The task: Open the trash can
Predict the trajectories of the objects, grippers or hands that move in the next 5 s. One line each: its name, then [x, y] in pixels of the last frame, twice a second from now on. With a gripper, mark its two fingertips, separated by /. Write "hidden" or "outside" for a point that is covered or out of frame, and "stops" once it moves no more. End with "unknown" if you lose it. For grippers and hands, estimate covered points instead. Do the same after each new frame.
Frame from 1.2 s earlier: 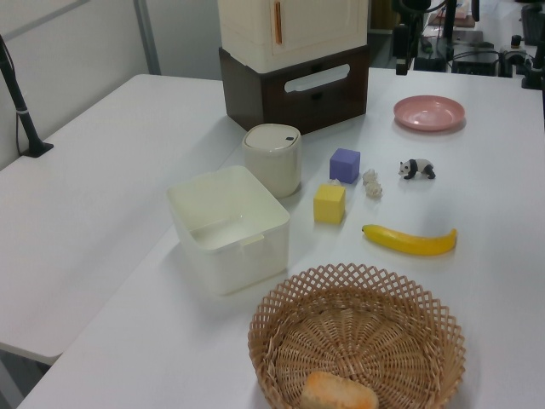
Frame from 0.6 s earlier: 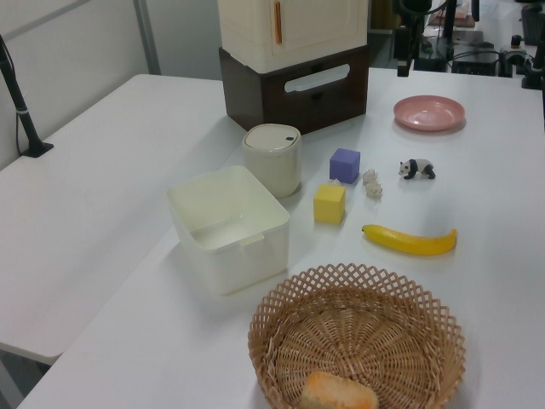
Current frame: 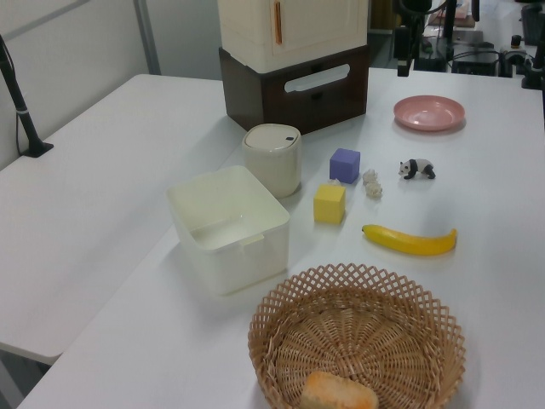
gripper: [414, 60]/[403, 76] [413, 61]/[403, 78] [388, 61]/[376, 77] [364, 61]/[354, 78] [350, 54]/[350, 76] [344, 58]/[343, 80] [346, 74]/[339, 92] [390, 63]/[382, 81] [399, 64]/[394, 76] [396, 73]/[396, 73] [380, 73]/[380, 73]

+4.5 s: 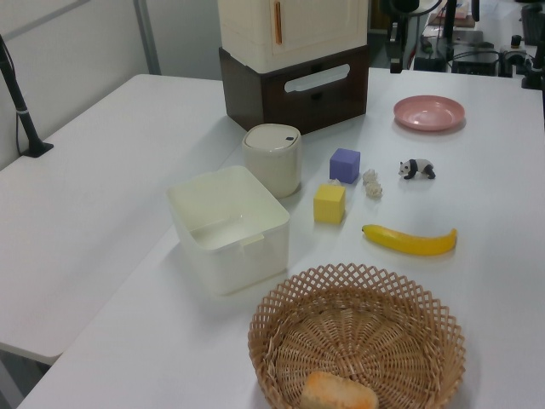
cream trash can lid: [272, 136] [272, 136] [272, 136] [272, 136] [272, 136] [272, 137] [272, 137] [270, 134] [261, 124] [254, 116] [254, 116]
gripper: [396, 73]/[396, 73] [380, 73]/[380, 73] [338, 80]/[338, 80] [302, 99]/[302, 99] [287, 127]/[287, 127] [280, 139]/[280, 139] [280, 137]/[280, 137] [280, 136]/[280, 136] [296, 105]/[295, 106] [342, 79]/[342, 79] [398, 62]/[398, 62]

